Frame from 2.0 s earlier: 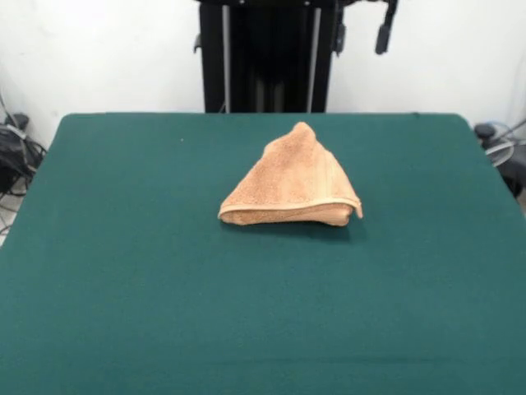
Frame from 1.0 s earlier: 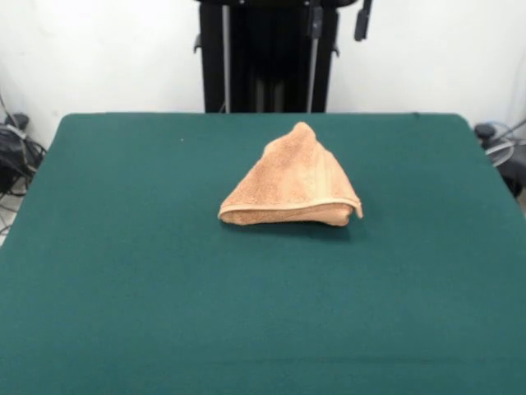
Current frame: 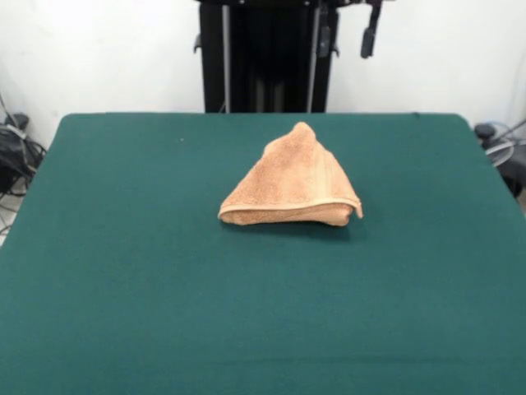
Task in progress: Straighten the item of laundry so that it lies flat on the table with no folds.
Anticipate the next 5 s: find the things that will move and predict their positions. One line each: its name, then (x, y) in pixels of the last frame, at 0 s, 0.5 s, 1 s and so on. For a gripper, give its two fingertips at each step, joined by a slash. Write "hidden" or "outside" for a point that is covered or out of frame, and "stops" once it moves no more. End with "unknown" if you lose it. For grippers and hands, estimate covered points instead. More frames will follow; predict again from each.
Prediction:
gripper: (364, 54)/(331, 53) (360, 67)/(327, 67) (357, 99)/(323, 98) (357, 135)/(323, 135) (367, 154)/(332, 153) (375, 160)/(341, 160) (375, 160)/(341, 160) (373, 173)/(339, 172) (373, 180)/(340, 180) (375, 179)/(343, 178) (389, 155)/(355, 155)

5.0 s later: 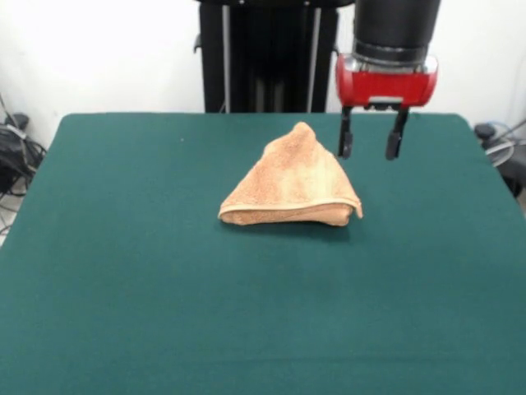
gripper: (390, 155)/(355, 155) (411, 144)/(376, 144) (397, 155)/(363, 156) (383, 168)/(350, 169) (379, 174)/(346, 175) (364, 179)/(334, 180) (361, 179)/(331, 181) (366, 184)/(336, 186) (375, 191)/(345, 193) (378, 199)/(348, 201) (387, 199)/(358, 201)

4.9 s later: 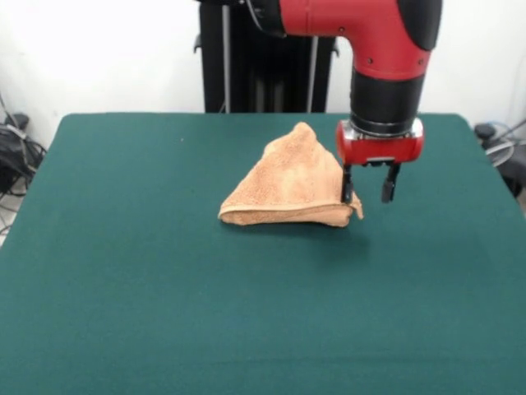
orange towel: (294, 182) (294, 182) (294, 182) (294, 182) (294, 182) (294, 183) (295, 188) (297, 191) (296, 192) (293, 188) (282, 179)
gripper: (382, 200)/(353, 202) (394, 196)/(365, 199) (407, 184)/(377, 186) (403, 176)/(373, 178) (383, 178)/(353, 179) (367, 182)/(338, 183) (364, 192)/(336, 192) (364, 204)/(337, 205) (340, 211)/(340, 211) (341, 206)/(341, 206) (324, 181)/(324, 181)

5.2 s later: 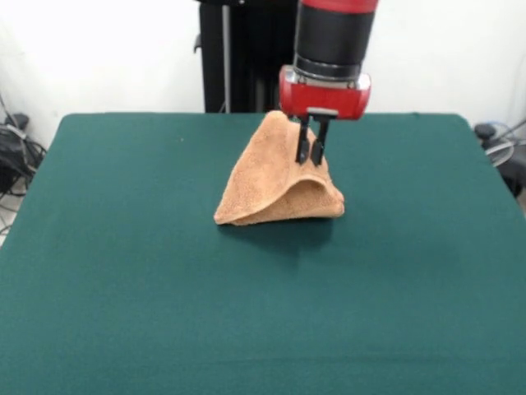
orange towel: (278, 175) (271, 170) (270, 167) (238, 172) (225, 162) (202, 151) (202, 138) (192, 129) (186, 126) (183, 125) (173, 116)
gripper: (313, 166)/(313, 166) (299, 142)/(299, 142) (283, 105)/(283, 105) (249, 63)/(249, 63) (221, 37)/(221, 37) (203, 25)/(203, 25) (215, 8)/(215, 8) outside outside outside outside

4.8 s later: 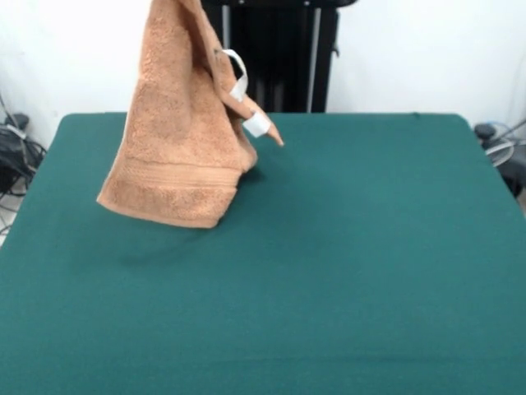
orange towel: (179, 123) (164, 106) (164, 108) (167, 125) (175, 142) (198, 147) (226, 149) (243, 153) (261, 166) (270, 179) (273, 181)
gripper: outside outside outside (188, 9)/(188, 9) (223, 46)/(223, 46) (238, 45)/(238, 45) (243, 30)/(243, 30) (294, 35)/(294, 35) (345, 65)/(345, 65) (361, 88)/(361, 88) (368, 98)/(368, 98)

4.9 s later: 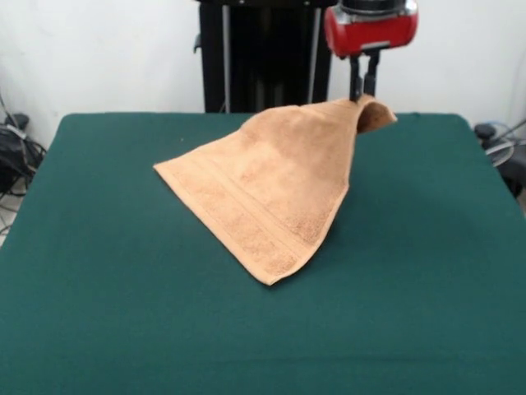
orange towel: (273, 181) (275, 182) (287, 187) stops
gripper: (365, 97)/(365, 97) (373, 98)/(373, 98) (396, 105)/(366, 109) (402, 104)/(371, 107) (411, 99)/(381, 101) (422, 88)/(391, 89) (408, 57)/(376, 57) (362, 67)/(328, 64) (315, 91)/(281, 86) (287, 110)/(254, 104) (277, 119)/(277, 119)

